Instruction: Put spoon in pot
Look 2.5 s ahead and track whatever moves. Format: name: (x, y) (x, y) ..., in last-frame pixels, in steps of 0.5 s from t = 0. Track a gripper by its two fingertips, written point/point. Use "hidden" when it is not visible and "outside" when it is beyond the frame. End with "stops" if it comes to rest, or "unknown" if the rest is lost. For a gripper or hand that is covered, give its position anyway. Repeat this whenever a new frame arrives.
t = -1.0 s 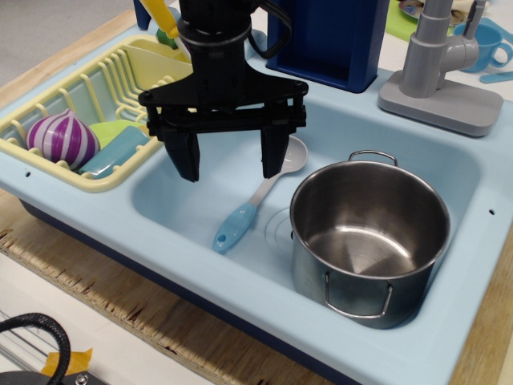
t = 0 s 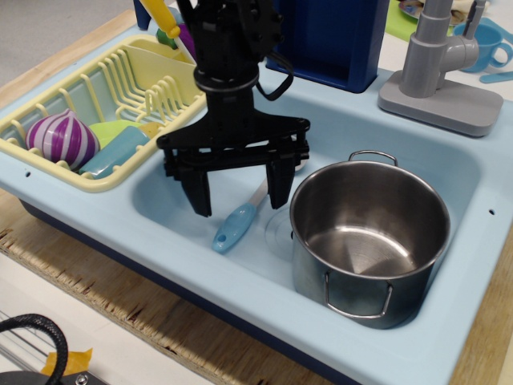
white spoon with blue handle: (260, 194) (260, 194) (260, 197) (256, 173) (252, 150) (248, 131)
black robot gripper: (205, 215)/(278, 208) (207, 225)/(278, 218) (212, 232)/(269, 225) (217, 208)/(267, 203) (223, 184)/(265, 182) (228, 164)/(263, 164)

